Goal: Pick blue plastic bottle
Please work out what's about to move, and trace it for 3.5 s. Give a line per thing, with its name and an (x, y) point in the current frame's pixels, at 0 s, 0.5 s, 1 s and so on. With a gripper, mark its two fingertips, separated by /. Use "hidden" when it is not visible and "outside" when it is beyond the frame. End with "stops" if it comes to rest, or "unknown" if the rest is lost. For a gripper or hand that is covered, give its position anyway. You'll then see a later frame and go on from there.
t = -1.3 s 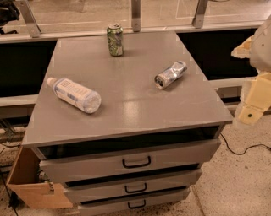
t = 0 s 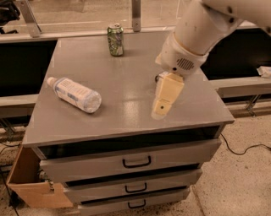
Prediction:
clear plastic bottle with blue label: (76, 95) (76, 95) (76, 95) (76, 95) (76, 95) (77, 90) (79, 79) (80, 70)
robot gripper: (158, 117)/(156, 62) (114, 116)/(120, 62) (70, 116)/(83, 63) (40, 116)/(59, 66) (44, 115)/(61, 76) (55, 105)/(62, 82) (58, 92)/(64, 75) (58, 82)/(65, 65)

